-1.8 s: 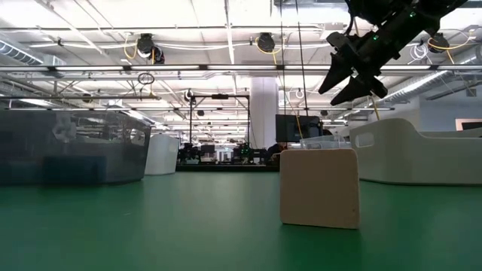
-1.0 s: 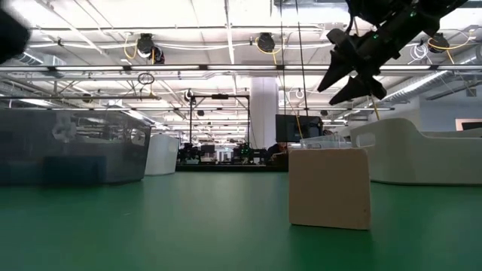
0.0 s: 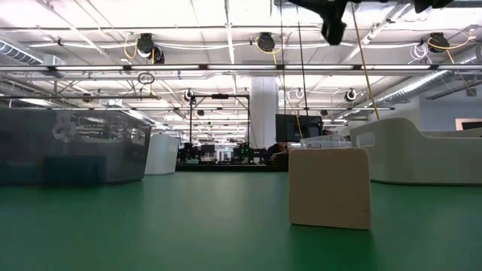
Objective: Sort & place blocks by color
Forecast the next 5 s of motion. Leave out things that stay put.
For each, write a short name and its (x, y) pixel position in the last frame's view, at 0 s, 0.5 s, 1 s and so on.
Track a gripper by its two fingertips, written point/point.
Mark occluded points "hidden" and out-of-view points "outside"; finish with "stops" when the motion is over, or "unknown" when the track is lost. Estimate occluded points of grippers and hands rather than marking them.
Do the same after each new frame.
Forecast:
flat wooden block: hidden hidden hidden hidden hidden (339, 44) (418, 111) (450, 137) hidden hidden hidden
robot's left gripper: outside outside outside outside outside (258, 18)/outside (155, 74)/(181, 38) outside outside outside outside
robot's right gripper: outside outside outside outside outside (324, 35)/(326, 37) (426, 105)/(426, 108) (461, 132)/(461, 135) (460, 132)/(458, 138) (439, 125)/(438, 134) (424, 117)/(424, 129)

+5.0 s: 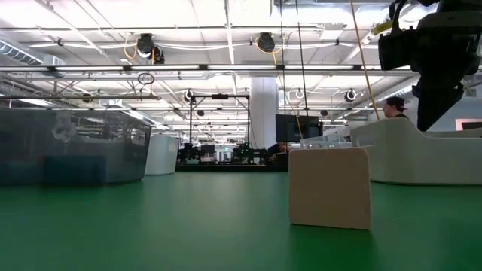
green block: hidden hidden hidden (193, 15) hidden hidden hidden hidden hidden (292, 50) (330, 106)
robot's left gripper: outside outside outside (185, 32)/(197, 9) outside outside outside outside outside (254, 12)/outside (229, 36)/outside
robot's right gripper: (424, 117)/(424, 129) (423, 116)/(423, 129) (409, 103)/(411, 120) outside/(320, 25) outside outside outside outside outside (288, 60)/(288, 68) (331, 117)/(336, 120)

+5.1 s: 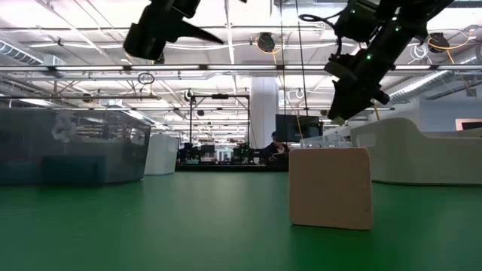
thick wooden block: (331, 188) (331, 188) (331, 188) (331, 188) (331, 188) (331, 188) (329, 188) (327, 188) (325, 163) (300, 53) (336, 57)
green block: (338, 117) (341, 119) hidden hidden hidden hidden hidden hidden hidden (344, 163) (344, 163)
robot's left gripper: (223, 41)/(243, 1) (219, 53)/(235, 12) (241, 63)/(249, 16) (236, 61)/outside outside outside outside outside outside outside (226, 32)/outside
robot's right gripper: (330, 118)/(337, 120) (330, 118)/(342, 121) (325, 94)/(334, 110) outside/(336, 37) outside (349, 23)/(297, 63) (375, 110)/(290, 122) (369, 195)/(291, 182) (372, 183)/(336, 181) (312, 57)/(302, 61) (340, 41)/(343, 48)

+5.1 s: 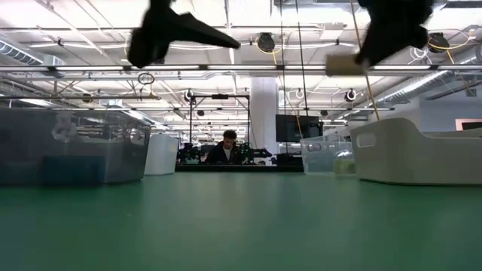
robot's left gripper: (237, 43)/outside (249, 65)/(271, 30) (249, 65)/(271, 30) (249, 65)/(271, 30) (246, 57)/(268, 17) (242, 53)/(264, 9) (242, 53)/(264, 9) (242, 53)/(264, 9) (242, 53)/(264, 9) (242, 52)/(263, 9) (255, 32)/outside
robot's right gripper: (356, 62)/(361, 68) (435, 143)/(442, 142) (447, 148)/(452, 146) (452, 71)/(447, 93) outside outside outside outside outside outside outside

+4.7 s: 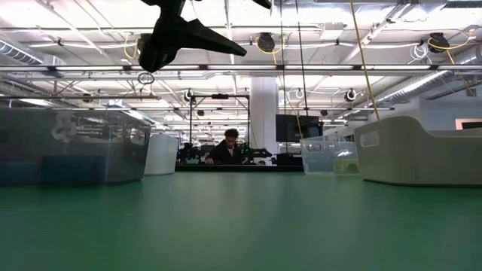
long wooden plank: hidden hidden (412, 2) (394, 15) (371, 33) (349, 50) (333, 76) (319, 77) (374, 76) (444, 108) hidden
robot's left gripper: (244, 50)/(265, 7) (266, 10)/outside outside outside outside outside (162, 41)/(169, 32) (148, 43)/(152, 37) (138, 73)/(143, 70) (146, 70)/(150, 65) (144, 72)/(150, 68)
robot's right gripper: outside outside outside outside outside (332, 37)/(337, 43) (320, 63)/(325, 67) (305, 76)/(309, 80) (346, 66)/(345, 81) (417, 107)/(419, 120) (447, 118)/(451, 136)

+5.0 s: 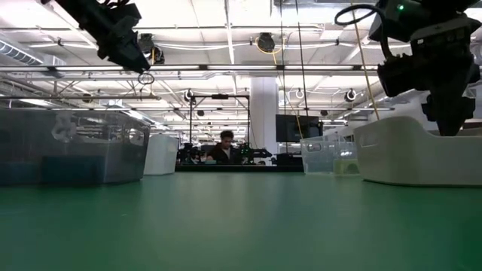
robot's left gripper: (144, 72)/(150, 68) (141, 74)/(149, 70) (149, 60)/(157, 56) (142, 62)/(152, 58) (131, 66)/(143, 62) (133, 81)/(145, 75) (149, 92)/(156, 82) (151, 104)/(153, 91) (146, 110)/(142, 93) (146, 107)/(139, 90) (145, 108)/(138, 89)
robot's right gripper: (447, 118)/(451, 136) (383, 71)/(378, 99) (336, 83)/(336, 100) (313, 85)/(317, 97) (307, 95)/(313, 106) (306, 99)/(312, 111) (306, 87)/(308, 100) (308, 93)/(309, 102) (313, 103)/(316, 112) (332, 95)/(334, 104) (341, 99)/(341, 108)

